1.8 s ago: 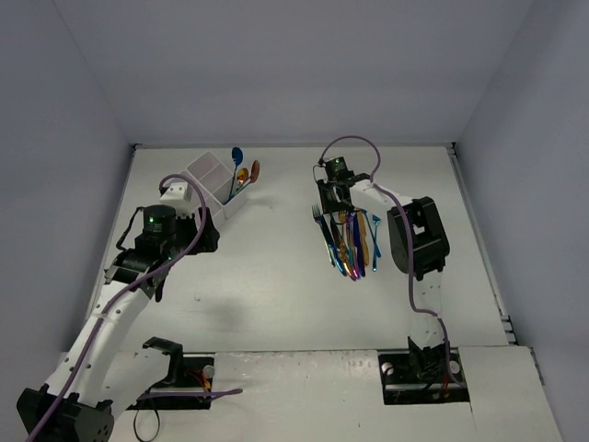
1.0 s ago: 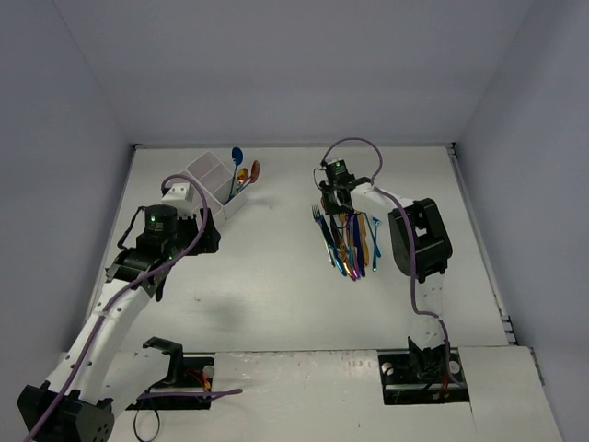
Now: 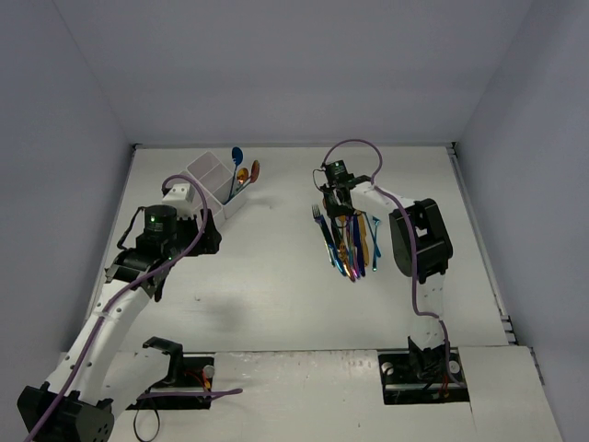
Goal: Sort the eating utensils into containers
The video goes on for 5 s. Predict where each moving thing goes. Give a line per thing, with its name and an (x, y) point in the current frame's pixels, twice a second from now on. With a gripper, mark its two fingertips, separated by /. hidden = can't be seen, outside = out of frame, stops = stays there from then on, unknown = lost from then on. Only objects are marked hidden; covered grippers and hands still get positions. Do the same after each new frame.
iridescent spoon with blue handle: (336, 230) (341, 229) (321, 227) (289, 230) (282, 234) (260, 217) (221, 176) (225, 174) (229, 176) (233, 174) (234, 172)
robot's left gripper: (191, 237)/(219, 236) (194, 236)/(221, 236) (206, 228)/(231, 226) (245, 208)/(269, 210) (265, 206)/(270, 207) (254, 197)/(258, 198) (213, 143)/(217, 145) (226, 138)/(228, 141) (232, 159)/(237, 163) (219, 146)/(237, 157) (192, 178)/(219, 181)
robot's right gripper: (333, 217)/(335, 216) (337, 212)/(339, 211) (313, 211)/(315, 210) (274, 220)/(276, 219) (273, 225)/(275, 224) (276, 228)/(299, 213) (327, 223)/(363, 214) (340, 235)/(376, 228) (340, 238)/(376, 231) (341, 239)/(376, 235) (366, 229)/(391, 232)

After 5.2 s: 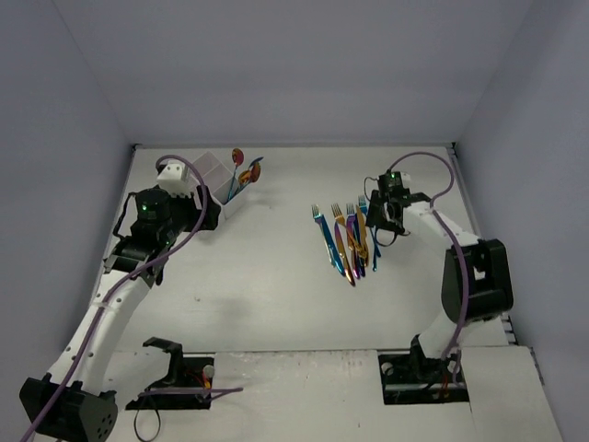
small blue fork: (375, 240) (375, 240) (371, 229) (327, 219) (311, 222) (302, 223) (258, 200) (194, 170) (169, 166) (162, 183) (160, 187)
robot's left gripper: (193, 207)/(219, 207) (190, 234)/(216, 233) (196, 228)/(221, 227) (239, 204)/(259, 201) (276, 196)/(292, 190) (291, 193)/(292, 192) (265, 184)/(267, 183) (173, 145)/(174, 143) (146, 143)/(147, 140) (156, 173)/(159, 169) (139, 196)/(157, 176)
robot's right gripper: (373, 225)/(389, 229) (372, 223)/(379, 225) (371, 217)/(373, 217) (316, 200)/(318, 198) (296, 215)/(298, 214) (295, 215)/(297, 213) (285, 224)/(309, 200) (316, 222)/(347, 205) (325, 224)/(357, 208) (325, 232)/(356, 217) (337, 230)/(364, 226)

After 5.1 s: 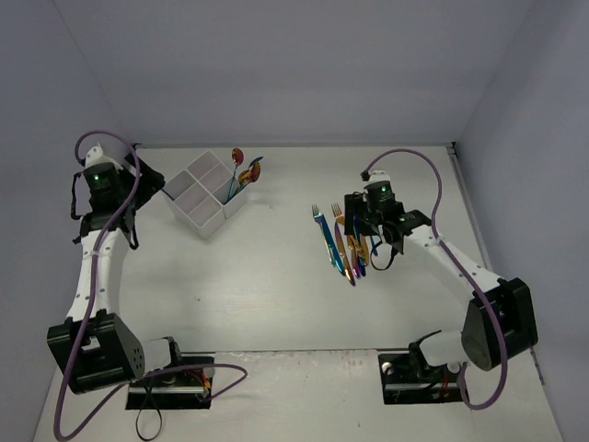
blue fork: (368, 226) (368, 226) (368, 226) (368, 226) (372, 225) (339, 218) (302, 221) (286, 236) (239, 213) (192, 190) (164, 168)
robot's left gripper: (140, 195)/(162, 176) (168, 220)/(198, 211) (175, 232)/(205, 225) (176, 235)/(206, 228) (178, 235)/(208, 228) (200, 219)/(226, 213) (241, 204)/(267, 202) (265, 208)/(276, 209) (259, 208)/(262, 209) (165, 177)/(169, 176) (138, 144)/(142, 144)
robot's right gripper: (347, 225)/(373, 224) (368, 213)/(379, 214) (365, 214)/(374, 214) (363, 215)/(372, 215) (369, 216)/(371, 216) (368, 207)/(370, 207) (294, 213)/(295, 212) (275, 227)/(277, 225) (271, 230)/(283, 217) (298, 222)/(327, 205) (312, 226)/(344, 210)

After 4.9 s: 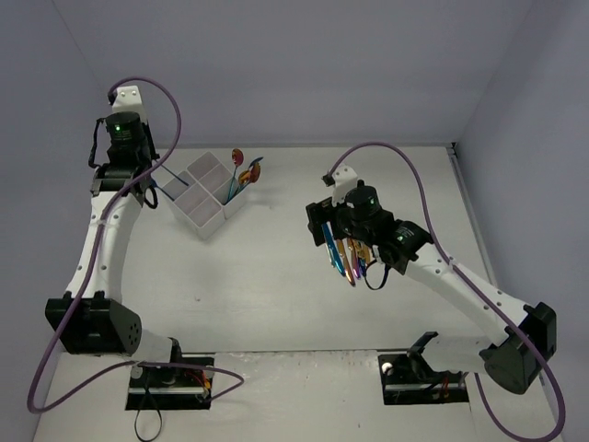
blue fork: (165, 168) (161, 174) (161, 189) hidden hidden hidden hidden (163, 196) stops
iridescent fork with green handle: (323, 234) (323, 234) (323, 234) (323, 234) (320, 236) (317, 239) (303, 251) (279, 245) (274, 246) (257, 232) (178, 168)
robot's left gripper: (138, 144)/(142, 144) (137, 150)/(143, 150) (132, 162)/(156, 159) (155, 181)/(182, 175) (189, 221)/(213, 215) (192, 221)/(216, 216) (203, 224)/(226, 219) (232, 222)/(254, 220) (254, 222)/(259, 221) (246, 209)/(250, 209) (152, 145)/(155, 144)
robot's right gripper: (310, 225)/(342, 209) (314, 231)/(346, 215) (323, 234)/(350, 223) (321, 234)/(334, 230) (318, 231)/(327, 228) (309, 233)/(313, 232) (297, 242)/(299, 241) (264, 231)/(266, 230) (262, 237)/(264, 235) (261, 239)/(280, 221) (297, 233)/(329, 215)

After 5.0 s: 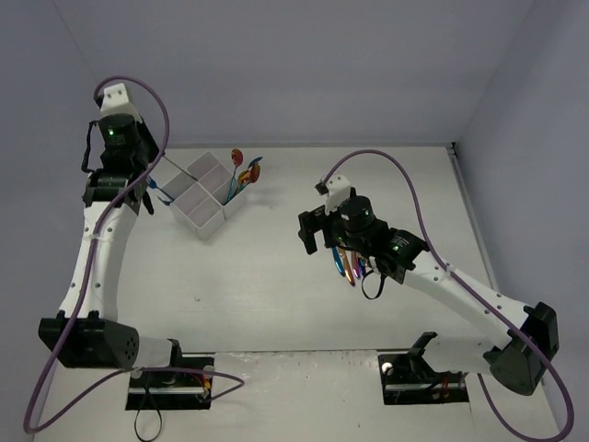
iridescent fork with green handle: (172, 163) (158, 167) (159, 182) hidden hidden hidden hidden hidden (164, 193) stops
ornate gold fork: (350, 232) (350, 232) (350, 232) (350, 232) (350, 232) (350, 232) (347, 231) (294, 227) (282, 233) (276, 229) (220, 197)
robot's left gripper: (148, 142)/(151, 140) (135, 146)/(138, 145) (145, 172)/(150, 170) (136, 174)/(160, 164) (188, 220)/(212, 216) (197, 237)/(221, 233) (201, 238)/(224, 235) (216, 215)/(242, 211) (244, 214)/(267, 214) (260, 208)/(263, 208) (214, 189)/(218, 188)
robot's right gripper: (299, 233)/(330, 215) (314, 232)/(347, 217) (319, 230)/(352, 217) (336, 222)/(366, 216) (344, 229)/(354, 227) (345, 233)/(351, 232) (347, 231)/(349, 230) (296, 225)/(298, 224) (274, 231)/(276, 230) (273, 230)/(277, 225) (282, 234)/(312, 212)

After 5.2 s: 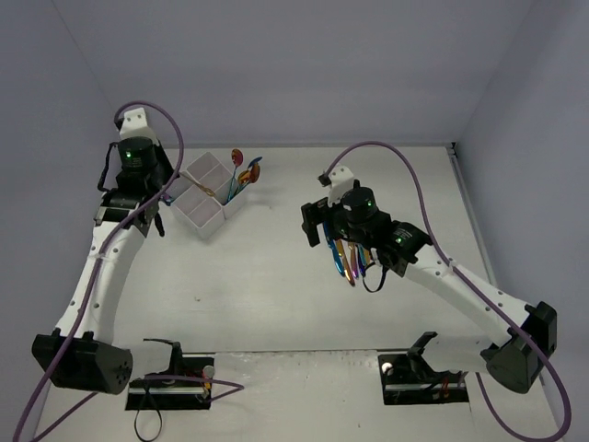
ornate gold fork: (188, 179) (166, 166) (162, 178) (161, 187) hidden (164, 192) hidden hidden (164, 192) stops
iridescent fork with teal handle: (355, 233) (355, 233) (355, 233) (355, 233) (355, 233) (351, 231) (340, 224) (318, 225) (282, 230) (267, 220) (178, 172)
robot's left gripper: (164, 163)/(168, 162) (148, 152)/(152, 151) (140, 158)/(149, 156) (139, 167)/(163, 159) (185, 223)/(212, 220) (199, 239)/(225, 236) (203, 235)/(229, 232) (239, 205)/(262, 204) (263, 203)/(273, 203) (255, 194)/(259, 194) (144, 145)/(147, 144)
robot's right gripper: (302, 226)/(334, 209) (318, 227)/(352, 211) (326, 224)/(360, 211) (346, 219)/(376, 215) (349, 224)/(360, 223) (350, 229)/(355, 228) (348, 225)/(350, 225) (293, 223)/(295, 222) (277, 222)/(279, 221) (268, 226)/(287, 210) (308, 219)/(341, 204)

